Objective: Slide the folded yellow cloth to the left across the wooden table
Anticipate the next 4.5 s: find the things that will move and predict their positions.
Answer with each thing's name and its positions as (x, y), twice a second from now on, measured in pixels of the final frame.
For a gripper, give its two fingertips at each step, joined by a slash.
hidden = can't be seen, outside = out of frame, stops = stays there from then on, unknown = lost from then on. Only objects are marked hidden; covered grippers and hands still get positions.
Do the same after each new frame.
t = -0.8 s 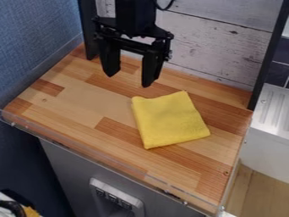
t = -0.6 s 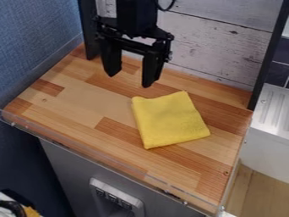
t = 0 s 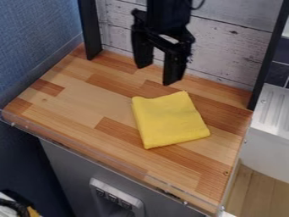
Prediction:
folded yellow cloth: (168, 119) (168, 119) (168, 119) (168, 119) (168, 119) (166, 119) (158, 121) (134, 124) (114, 125) (103, 124)
black robot gripper: (144, 66)/(169, 83) (167, 65)/(183, 81) (187, 73)/(195, 83) (189, 96)/(193, 101) (188, 113)/(190, 115) (182, 122)/(184, 124) (170, 129)/(173, 131) (146, 129)/(150, 131) (127, 128)/(130, 130) (115, 124)/(119, 125)

